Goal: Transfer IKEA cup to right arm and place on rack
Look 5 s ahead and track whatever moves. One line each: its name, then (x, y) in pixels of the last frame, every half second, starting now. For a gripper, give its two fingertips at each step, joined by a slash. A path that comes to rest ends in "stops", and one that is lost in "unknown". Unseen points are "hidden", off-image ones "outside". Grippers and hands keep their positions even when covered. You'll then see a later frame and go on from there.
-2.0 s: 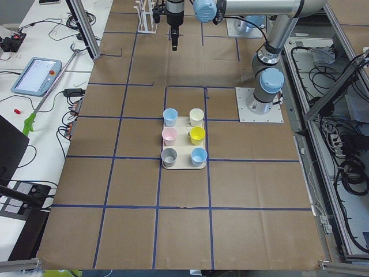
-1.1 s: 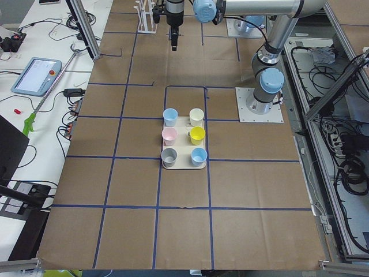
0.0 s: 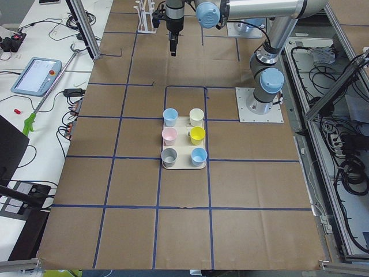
light blue cup: (170, 117) (170, 117) (170, 117) (170, 117) (170, 117) (170, 117) (170, 117) (170, 116) (169, 114) (166, 100) (160, 81)
robot's left gripper: (173, 60)/(175, 48) (173, 82)/(174, 68) (171, 92)/(172, 78) (168, 107)/(170, 93) (171, 115)/(171, 102) (172, 117)/(173, 104) (172, 118)/(173, 105) (171, 113)/(172, 111) (171, 106)/(171, 106) (171, 92)/(171, 91) (159, 78)/(160, 77)

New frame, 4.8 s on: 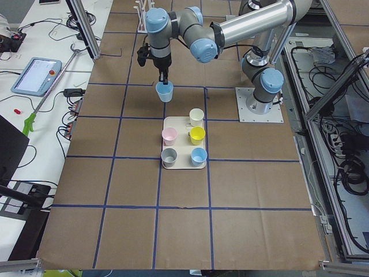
light blue cup: (164, 91) (152, 66) (140, 41) (144, 31) (153, 25) (162, 19) (166, 17) stops
robot's left gripper: (165, 83)/(165, 83) (150, 65)/(150, 64) (143, 40)/(143, 39) (144, 24)/(145, 24) (158, 22)/(158, 21) (171, 17)/(171, 17) stops
robot's right gripper: outside outside outside/(172, 3) outside/(177, 9) outside/(180, 10) outside/(180, 11) (169, 2)/(176, 15) (168, 4)/(176, 17) (167, 5)/(175, 18) (165, 7)/(174, 19) (161, 9)/(171, 21)

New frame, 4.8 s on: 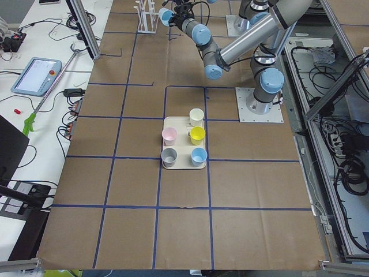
light blue cup: (166, 17) (166, 17) (166, 17) (166, 17) (166, 17) (164, 15) (154, 8) (149, 4) hidden hidden hidden
robot's left gripper: (173, 16)/(173, 15) (173, 16)/(173, 15) (173, 16)/(173, 16) (173, 15)/(173, 15) (171, 16)/(174, 14) (166, 18)/(180, 12) (157, 28)/(171, 20) (146, 41)/(157, 31) (133, 48)/(140, 35) (149, 53)/(151, 41) (169, 48)/(169, 35)
robot's right gripper: (162, 8)/(171, 21) (161, 9)/(170, 22) (161, 11)/(169, 22) (161, 13)/(168, 22) (161, 13)/(168, 22) (160, 11)/(167, 20) (151, 4)/(157, 13) outside/(146, 1) outside outside outside

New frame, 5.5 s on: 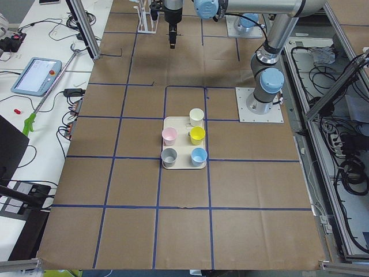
cream cup: (197, 117) (197, 117) (197, 117) (197, 117) (197, 117) (197, 117) (197, 117) (197, 118) (191, 112) (182, 103) (173, 94)
robot's left gripper: (174, 53)/(173, 41) (184, 74)/(184, 61) (195, 92)/(195, 77) (195, 102)/(196, 88) (195, 112)/(195, 99) (197, 117)/(197, 105) (197, 118)/(197, 106) (195, 117)/(195, 109) (192, 113)/(192, 112) (188, 100)/(188, 100) (176, 87)/(176, 87)
robot's right gripper: outside (132, 1)/outside (133, 3)/outside (133, 3)/outside outside outside outside outside outside stops

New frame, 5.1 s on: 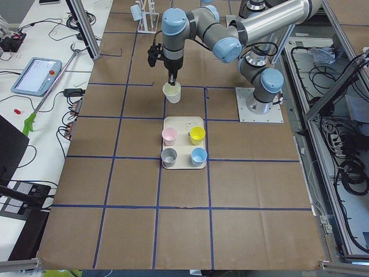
cream cup: (172, 92) (145, 67) (137, 50) (140, 39) (145, 28) (158, 25) (164, 23) stops
robot's left gripper: (172, 85)/(172, 84) (146, 63)/(146, 62) (133, 34)/(134, 34) (138, 21)/(138, 20) (151, 25)/(152, 25) (166, 24)/(166, 24) (172, 21)/(172, 21) stops
robot's right gripper: outside outside outside outside/(171, 5) outside/(173, 7) outside/(172, 8) (169, 3)/(176, 16) (171, 5)/(179, 18) (170, 6)/(178, 19) (166, 8)/(175, 22) (162, 11)/(171, 24)

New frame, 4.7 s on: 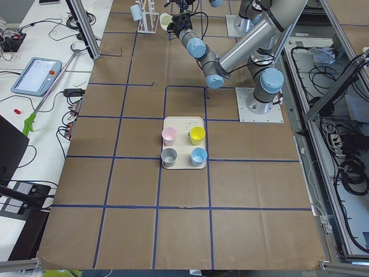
cream cup: (167, 22) (167, 22) (167, 22) (167, 22) (166, 21) (166, 21) (161, 14) (155, 6) (148, 0) hidden hidden
robot's left gripper: (173, 20)/(173, 20) (173, 20)/(174, 20) (173, 20)/(173, 20) (173, 20)/(173, 20) (173, 19)/(173, 19) (168, 19)/(175, 17) (163, 24)/(178, 18) (155, 33)/(169, 26) (144, 43)/(155, 31) (138, 54)/(145, 41) (144, 60)/(148, 48)
robot's right gripper: (164, 10)/(174, 23) (160, 12)/(170, 25) (158, 15)/(167, 27) (158, 16)/(167, 28) (159, 18)/(166, 27) (159, 18)/(166, 27) (158, 18)/(165, 27) (149, 5)/(155, 14) outside outside outside

